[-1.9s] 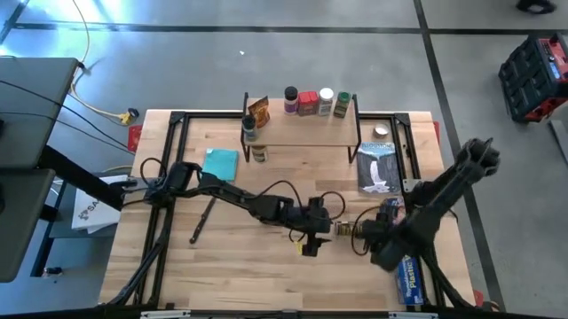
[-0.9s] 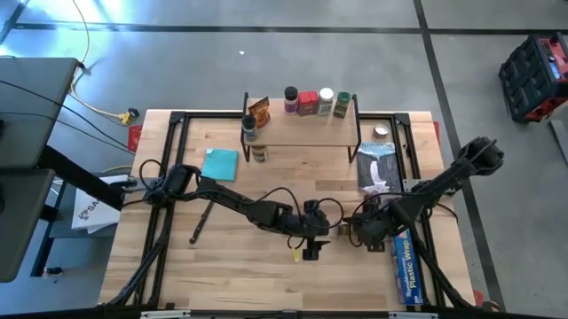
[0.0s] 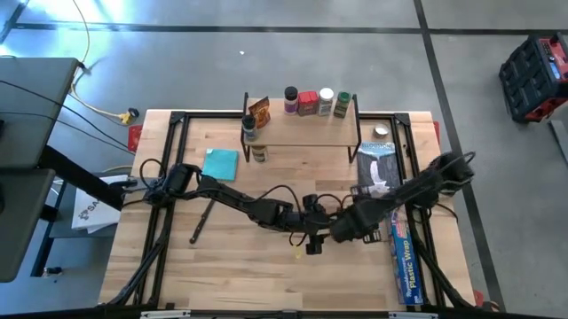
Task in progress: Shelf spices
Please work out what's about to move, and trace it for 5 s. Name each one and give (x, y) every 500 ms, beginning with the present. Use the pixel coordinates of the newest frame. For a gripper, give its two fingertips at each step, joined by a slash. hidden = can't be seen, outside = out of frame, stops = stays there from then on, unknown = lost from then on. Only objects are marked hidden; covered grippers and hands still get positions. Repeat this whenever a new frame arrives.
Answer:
yellow-lidded spice jar: hidden hidden hidden (343, 215) (345, 211) (347, 213) (346, 219) (346, 227) (338, 228) (315, 219) (301, 222)
robot's left gripper: (330, 217)/(332, 233) (332, 220)/(333, 227) (332, 222)/(332, 226) (330, 218)/(330, 221) (336, 220)/(335, 227) (339, 195)/(334, 213) (338, 209)/(332, 226) (338, 217)/(334, 229) (330, 223)/(327, 236) (299, 215)/(303, 230) (288, 216)/(293, 230)
robot's right gripper: (367, 217)/(364, 205) (356, 219)/(352, 207) (354, 224)/(350, 206) (370, 225)/(375, 207) (369, 233)/(374, 215) (369, 237)/(375, 219) (366, 238)/(372, 221) (364, 238)/(370, 221) (367, 241)/(371, 222) (353, 245)/(357, 225) (325, 234)/(321, 214)

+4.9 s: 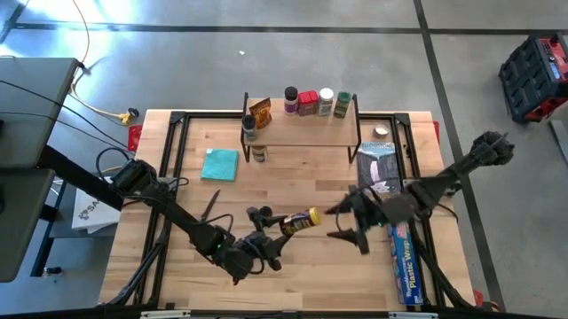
yellow-lidded spice jar: (301, 222) (302, 222) (302, 222) (307, 221) (312, 222) hidden hidden hidden (303, 234) (303, 234) hidden
robot's left gripper: (288, 216)/(294, 230) (287, 216)/(293, 230) (289, 217)/(295, 232) (288, 216)/(295, 234) (279, 209)/(287, 229) (280, 213)/(287, 234) (281, 216)/(287, 237) (281, 216)/(287, 237) (281, 216)/(288, 237) (299, 219)/(301, 241) (310, 220)/(309, 241)
robot's right gripper: (329, 238)/(326, 217) (316, 229)/(313, 209) (314, 230)/(310, 214) (320, 227)/(317, 214) (321, 227)/(322, 214) (312, 235)/(312, 221) (312, 236)/(310, 221) (309, 237)/(307, 222) (310, 240)/(308, 222) (343, 233)/(346, 212) (351, 240)/(356, 218)

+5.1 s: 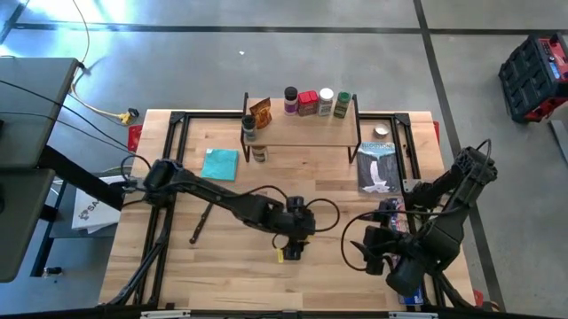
robot's left gripper: (309, 220)/(308, 241) (306, 220)/(306, 240) (304, 223)/(304, 238) (302, 221)/(302, 234) (299, 170)/(301, 184) (287, 112)/(293, 124) (284, 117)/(290, 128) (282, 111)/(289, 124) (280, 101)/(287, 116) (279, 99)/(286, 115) (284, 107)/(291, 123)

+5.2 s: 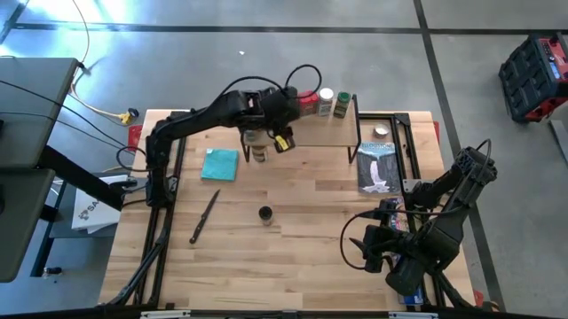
small black-capped spice jar: (265, 215) (265, 215) (265, 215) hidden hidden hidden (265, 215) (268, 215) (272, 213) (291, 218) (306, 223)
robot's left gripper: (285, 113)/(290, 126) (284, 127)/(284, 127) (282, 119)/(282, 119) (283, 125)/(283, 125) (280, 180)/(280, 180) (260, 223)/(262, 226) (245, 221)/(258, 232) (258, 213)/(274, 225) (268, 207)/(279, 214) (284, 207)/(291, 216) (315, 217)/(316, 229)
robot's right gripper: (350, 238)/(356, 216) (350, 238)/(356, 216) (350, 238)/(356, 216) (350, 238)/(356, 216) (352, 243)/(357, 221) (339, 247)/(342, 226) (310, 249)/(307, 228) (315, 255)/(312, 234) (315, 255)/(313, 235) (324, 258)/(321, 237) (332, 247)/(332, 226)

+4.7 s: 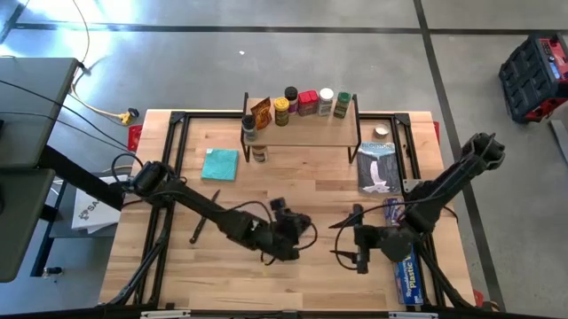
small black-capped spice jar: (304, 223) (307, 223) (310, 223) (310, 223) (310, 223) (308, 223) (301, 174) (304, 122) (304, 114) stops
robot's left gripper: (300, 213)/(304, 224) (316, 216)/(316, 228) (311, 213)/(311, 230) (298, 209)/(300, 230) (283, 206)/(289, 226) (279, 207)/(285, 228) (273, 213)/(280, 233) stops
robot's right gripper: (329, 252)/(328, 229) (330, 244)/(330, 223) (317, 238)/(319, 218) (310, 227)/(313, 209) (304, 231)/(307, 214) (302, 228)/(304, 216) (294, 185)/(296, 172) (300, 113)/(304, 103) (293, 115)/(297, 105) stops

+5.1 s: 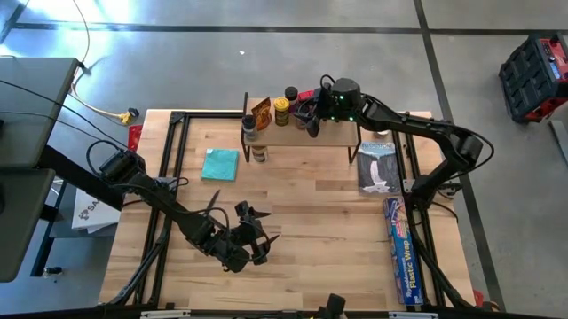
robot's left gripper: (271, 214)/(279, 234) (271, 213)/(279, 233) (279, 220)/(285, 241) (274, 166)/(279, 187) (221, 146)/(227, 162) (211, 154)/(216, 167) (219, 159)/(223, 172) (219, 159)/(223, 172) (219, 158)/(224, 172) (219, 158)/(224, 172) (223, 168)/(225, 185)
robot's right gripper: (293, 114)/(299, 102) (292, 107)/(298, 93) (323, 119)/(328, 100) (369, 148)/(373, 130) (384, 166)/(385, 149) (389, 170)/(387, 153) (368, 170)/(366, 154) (361, 188)/(357, 172) stops

